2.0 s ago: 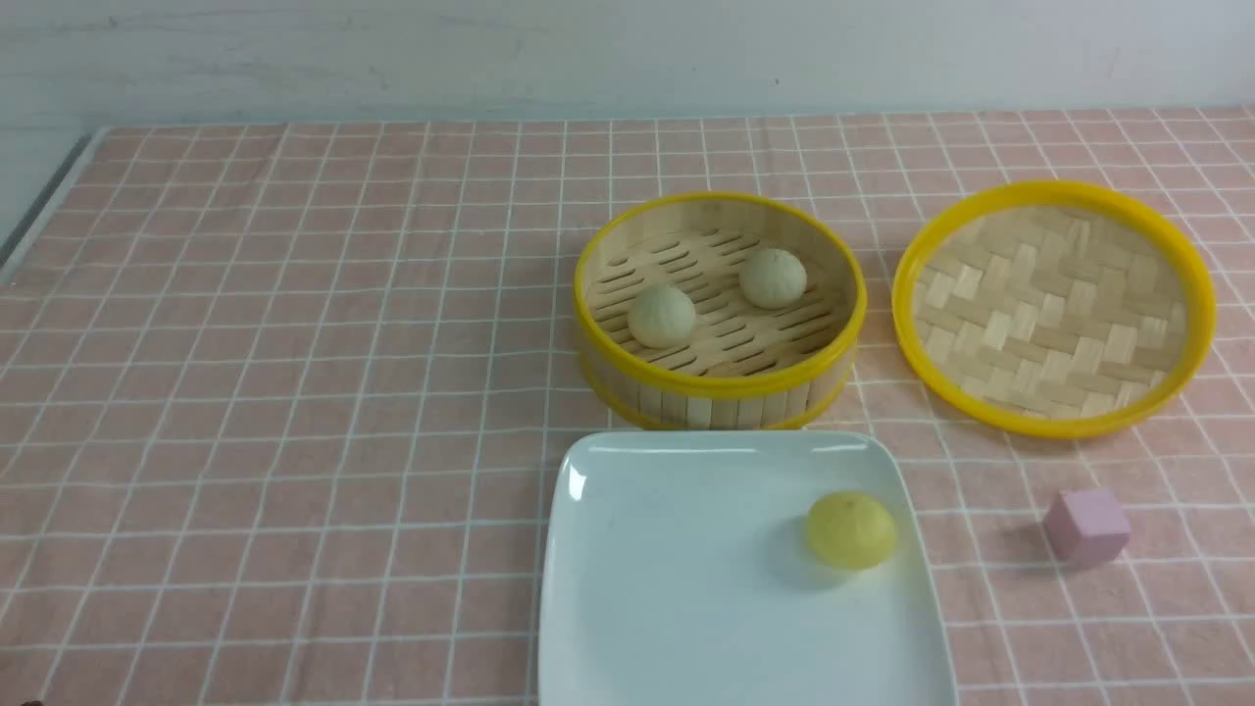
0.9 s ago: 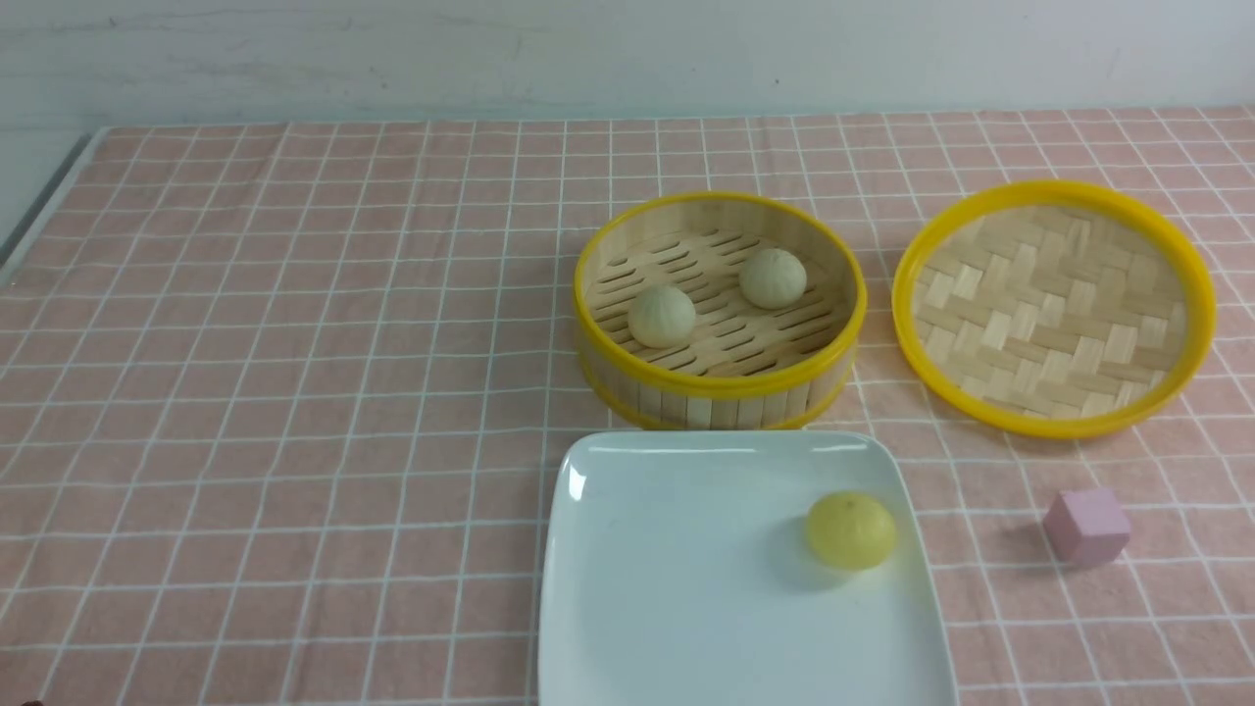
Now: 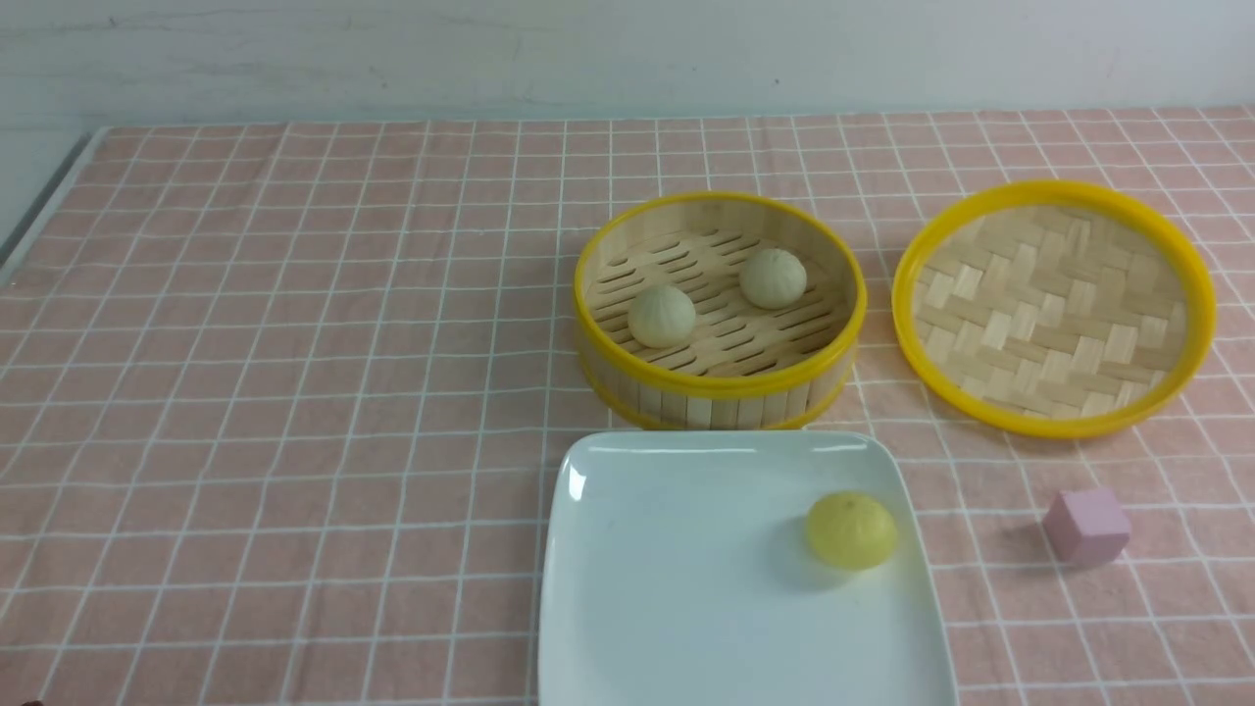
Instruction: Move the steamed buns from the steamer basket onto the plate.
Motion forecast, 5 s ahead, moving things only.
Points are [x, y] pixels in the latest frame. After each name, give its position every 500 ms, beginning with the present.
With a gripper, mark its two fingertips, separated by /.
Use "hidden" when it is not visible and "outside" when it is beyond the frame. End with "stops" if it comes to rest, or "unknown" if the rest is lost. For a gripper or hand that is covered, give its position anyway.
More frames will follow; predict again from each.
pale steamed bun: [773, 278] [773, 278] [773, 278] [773, 278] [773, 278] [773, 278] [773, 278] [773, 278] [773, 278] [774, 260] [781, 240]
robot's left gripper: outside outside outside outside/[21, 688] outside outside outside/[62, 436] [124, 296]/[219, 307] [184, 304]/[270, 316] [191, 306]/[265, 316] [198, 305]/[258, 317]
robot's right gripper: outside outside outside outside outside outside [1063, 242]/[1087, 217] [823, 209]/[839, 190] [760, 274]/[790, 244] [766, 282]/[772, 276] [805, 64]/[807, 63]

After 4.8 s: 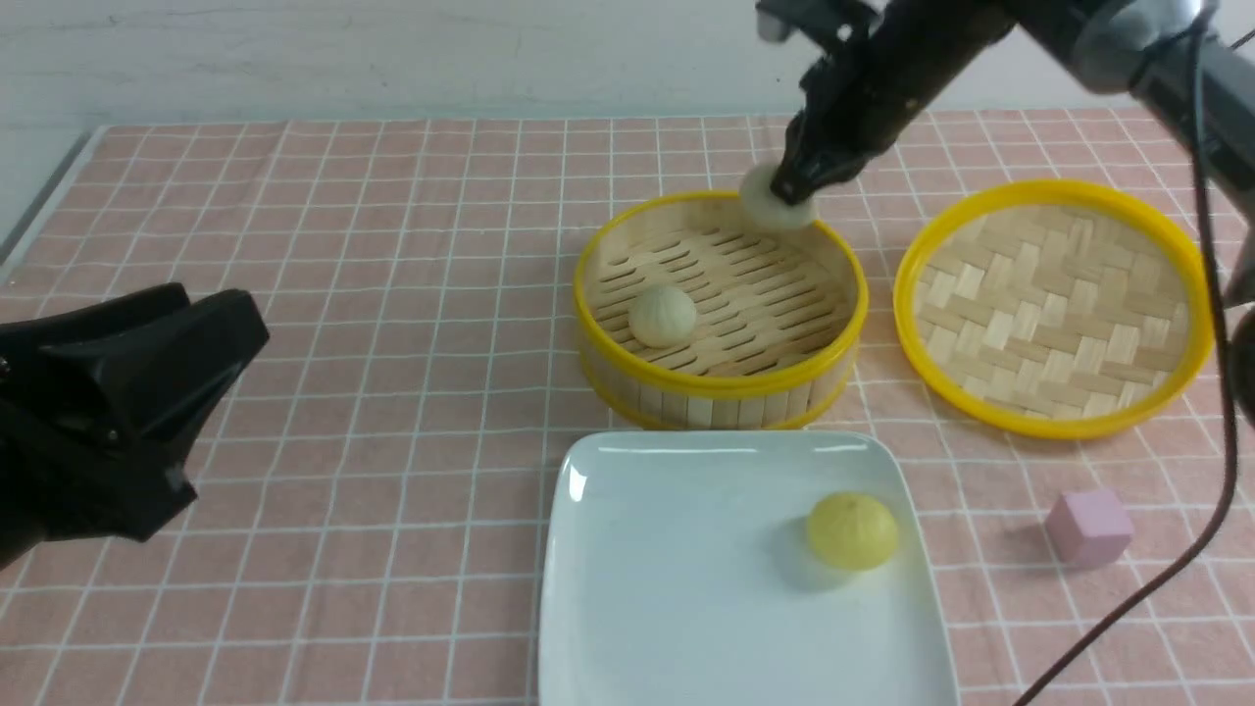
pale steamed bun: [777, 198] [789, 304] [794, 401] [772, 467] [750, 532] [745, 547] stops
robot's left gripper: [197, 305]/[259, 317] [201, 306]/[261, 319] [203, 310]/[265, 328] [205, 311]/[266, 328] [215, 316]/[276, 335] [375, 286]/[416, 306] [498, 212]/[543, 245] [603, 217]/[647, 247] [617, 281]/[656, 308] [659, 287]/[697, 315] [660, 276]/[695, 305]
robot's right gripper: [781, 182]/[783, 180] [819, 72]/[822, 71] [789, 456]/[791, 453] [733, 518]/[735, 515] [703, 507]/[750, 445] [844, 221]/[908, 160] [1138, 175]/[1226, 97] [1168, 224]/[1253, 145] [1175, 236]/outside [1167, 241]/[1249, 161] [1163, 243]/[1244, 163]

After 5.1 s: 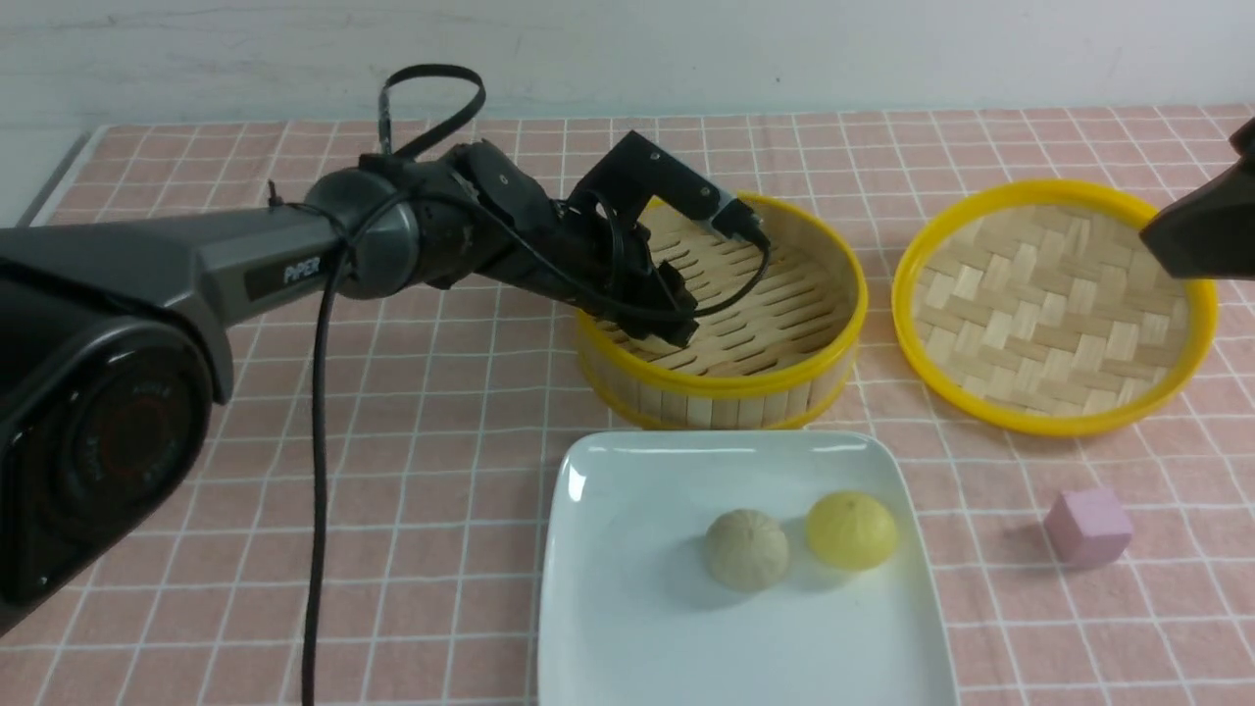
pale steamed bun: hidden [657, 212] [652, 315] [653, 512] [630, 539] [627, 555] stops
robot's left gripper: [663, 290]/[690, 313] [681, 252]/[684, 254] [684, 227]/[687, 230] [673, 491]/[676, 493] [650, 520]/[654, 522] [634, 498]/[676, 519] [497, 133]/[559, 170] outside outside outside outside
robot's right gripper: [1163, 244]/[1244, 164] [1163, 244]/[1244, 164] [1163, 244]/[1244, 164] [1159, 246]/[1236, 169] [1157, 246]/[1232, 172] [1157, 246]/[1232, 172] [1169, 183]/outside outside outside outside outside

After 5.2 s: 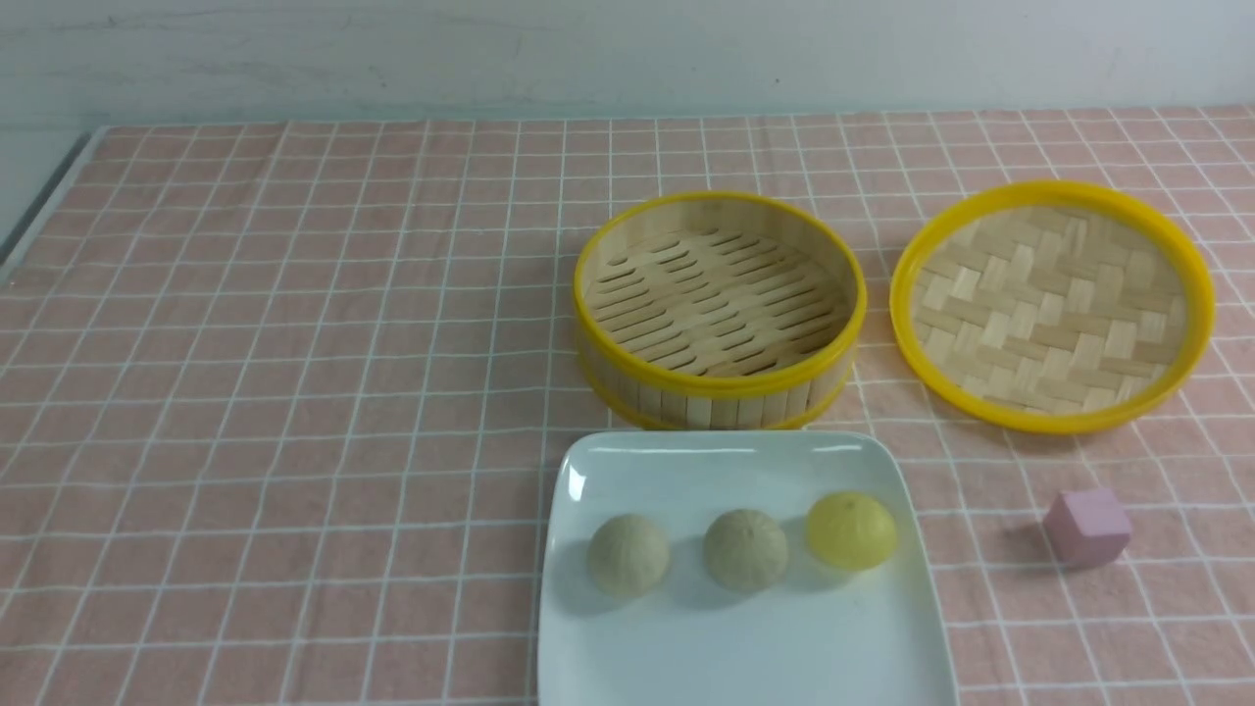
robot's right gripper: outside outside outside outside [1241, 657]/outside [1247, 698]/outside outside outside outside outside outside

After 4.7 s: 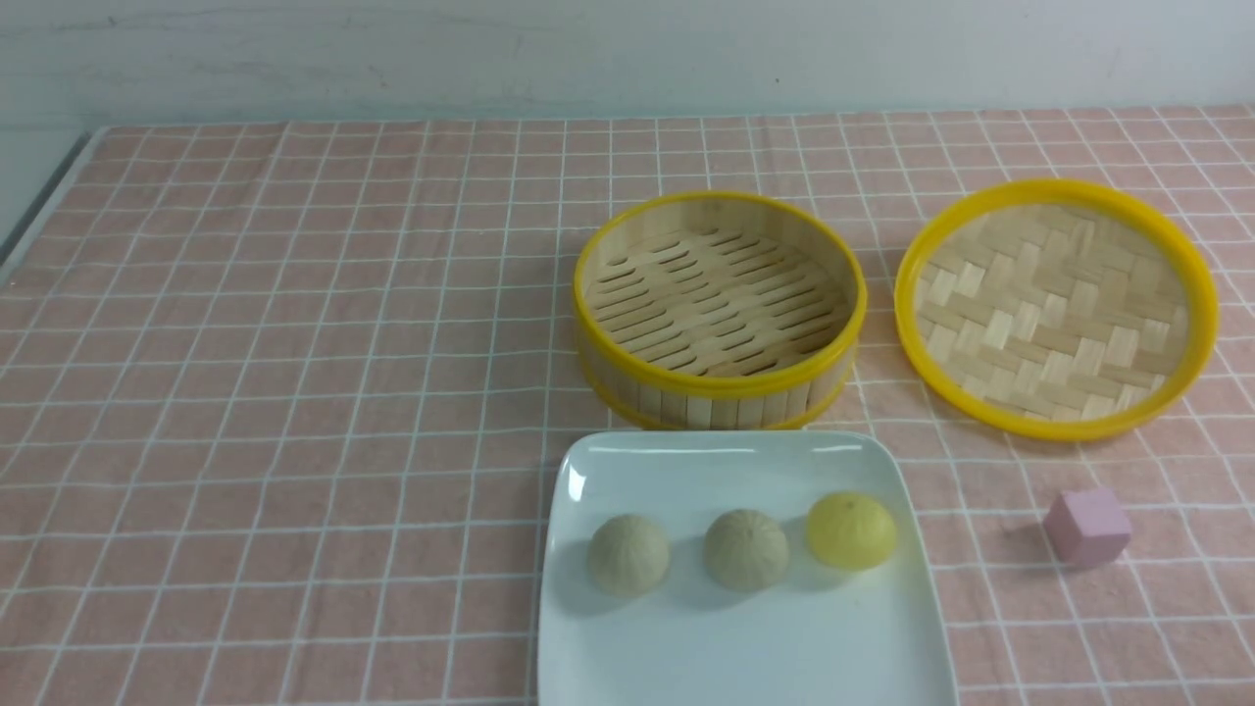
robot's left gripper: outside outside outside outside outside outside outside [274, 12]/[343, 30] [150, 86]/[229, 103] outside/[50, 417] outside

